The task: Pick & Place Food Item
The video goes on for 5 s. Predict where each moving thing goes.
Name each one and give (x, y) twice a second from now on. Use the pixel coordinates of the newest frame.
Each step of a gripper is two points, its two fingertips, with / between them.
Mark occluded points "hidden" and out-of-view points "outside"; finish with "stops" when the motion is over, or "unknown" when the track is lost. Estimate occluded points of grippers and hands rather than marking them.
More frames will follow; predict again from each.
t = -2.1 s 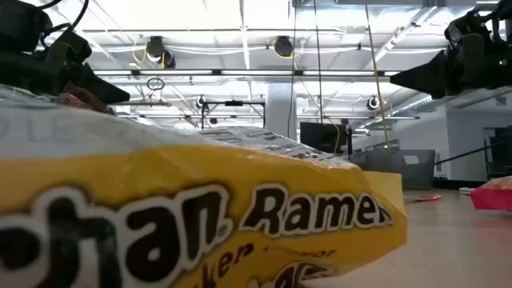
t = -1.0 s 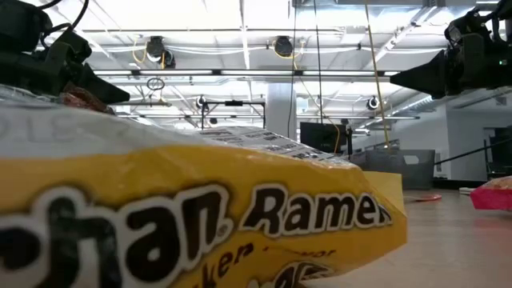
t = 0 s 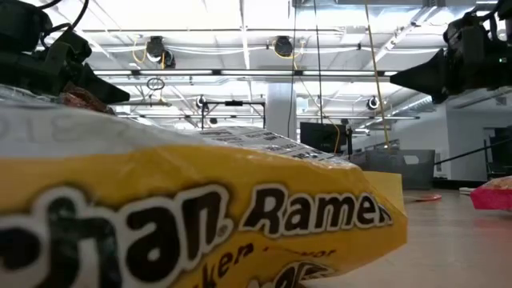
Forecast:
robot's left gripper: (131, 97)/(131, 96) (131, 97)/(131, 96) (134, 85)/(133, 83) (126, 24)/(125, 20) outside (112, 20)/(113, 18) outside (102, 20)/(115, 9) (94, 86)/(115, 77) (91, 110)/(108, 95) (94, 124)/(112, 113)
robot's right gripper: (391, 83)/(391, 83) (390, 68)/(390, 68) (379, 33)/(379, 33) (311, 14)/(312, 16) (268, 8)/(269, 14) outside/(265, 4) (264, 1)/(265, 7) (264, 2)/(265, 8) (262, 9)/(263, 15) (262, 15)/(263, 22) (262, 19)/(264, 25)

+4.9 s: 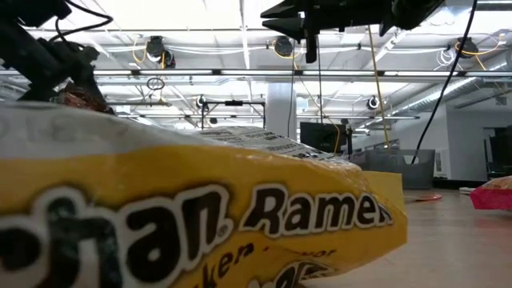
robot's left gripper: (93, 121)/(111, 109) (100, 134)/(118, 128) (100, 144)/(120, 143) (91, 156)/(115, 154) (94, 152)/(114, 151) (108, 153)/(112, 153) (105, 165)/(107, 164) (86, 177)/(90, 176) (66, 184)/(83, 179) (80, 166)/(106, 157) (85, 146)/(112, 139)
robot's right gripper: (262, 18)/(264, 24) (262, 19)/(264, 25) (262, 19)/(264, 25) (262, 24)/(264, 30) (262, 24)/(264, 30) (262, 23)/(263, 29) (262, 24)/(263, 30) (262, 24)/(263, 30) (262, 29)/(264, 35) stops

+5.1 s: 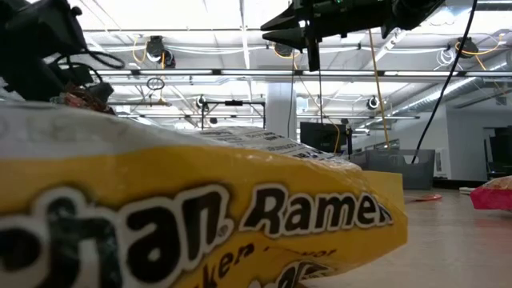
spice jar with purple label: hidden hidden hidden hidden hidden hidden hidden (150, 82) (166, 37) (190, 21) (216, 15)
robot's left gripper: (84, 150)/(112, 143) (88, 161)/(115, 155) (95, 165)/(123, 161) (98, 161)/(127, 158) (101, 168)/(128, 165) (108, 173)/(126, 171) (117, 173)/(133, 171) (150, 112)/(159, 102) (169, 49)/(171, 29) (197, 35)/(194, 11) (221, 18)/outside
robot's right gripper: (262, 30)/(264, 36) (262, 31)/(264, 37) (262, 31)/(264, 37) (262, 33)/(264, 39) (262, 33)/(264, 39) (262, 33)/(264, 39) (262, 33)/(264, 39) (264, 38)/(266, 43) (263, 20)/(264, 31) outside/(236, 19) outside/(226, 20)

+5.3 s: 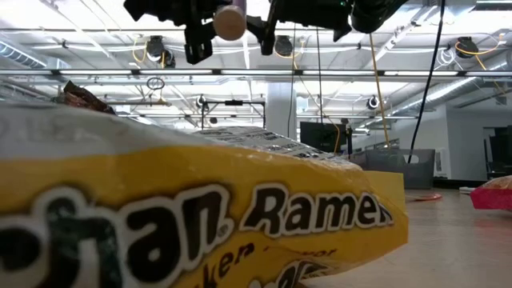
spice jar with purple label: (232, 12) (235, 13) (237, 13) (239, 14) (239, 13) (239, 12) (240, 11) (241, 10) (251, 13) (289, 15) (326, 18)
robot's left gripper: (233, 28)/(231, 3) (239, 27)/(238, 2) (239, 30)/(237, 5) (239, 30)/(237, 5) (239, 29)/(237, 4) (239, 29)/(237, 4) (242, 29)/outside (244, 33)/outside (238, 32)/outside (224, 19)/outside (197, 10)/outside
robot's right gripper: outside/(226, 13) outside/(226, 11) outside/(226, 12) outside/(226, 12) outside/(227, 11) outside/(227, 10) outside/(227, 9) outside/(227, 10) outside/(232, 12) outside/(260, 18) (318, 3)/(324, 16)

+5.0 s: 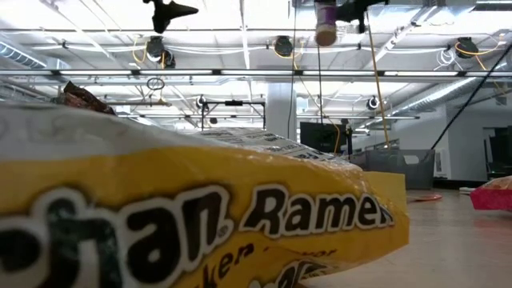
spice jar with purple label: (326, 18) (351, 49) (376, 80) (383, 110) (381, 132) (378, 146) (367, 155) (361, 159) (363, 162) stops
robot's left gripper: (197, 10)/outside (187, 25)/(190, 1) (184, 32)/(188, 8) (184, 34)/(189, 10) (183, 36)/(190, 14) (188, 47)/(197, 26) (199, 51)/(207, 30) stops
robot's right gripper: (318, 3)/(324, 16) (358, 34)/(369, 37) (365, 70)/(378, 72) (369, 97)/(383, 99) (365, 116)/(379, 117) (361, 131)/(374, 131) (354, 138)/(367, 138) (348, 141)/(361, 141) (350, 147)/(363, 147) stops

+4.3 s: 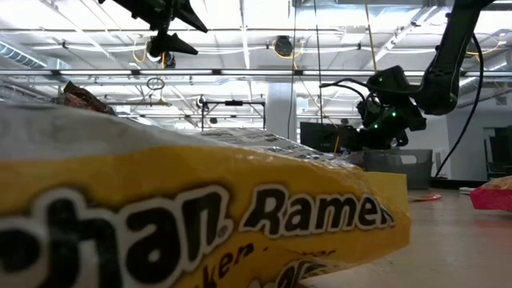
robot's left gripper: (198, 52)/(207, 31) (198, 52)/(207, 31) (198, 52)/(207, 31) (198, 52)/(207, 31) (198, 52)/(207, 31) (200, 49)/(208, 29) (185, 59)/(190, 37) (164, 61)/(166, 37) (126, 91)/(127, 69) (139, 112)/(147, 95) (116, 130)/(127, 115)
robot's right gripper: (349, 150)/(362, 150) (347, 150)/(361, 150) (346, 149)/(362, 149) (344, 144)/(361, 144) (343, 115)/(360, 114) (325, 40)/(337, 45) outside/(307, 1) (268, 18)/(275, 39) (250, 29)/(258, 55) (252, 32)/(259, 59) (254, 17)/(256, 49)

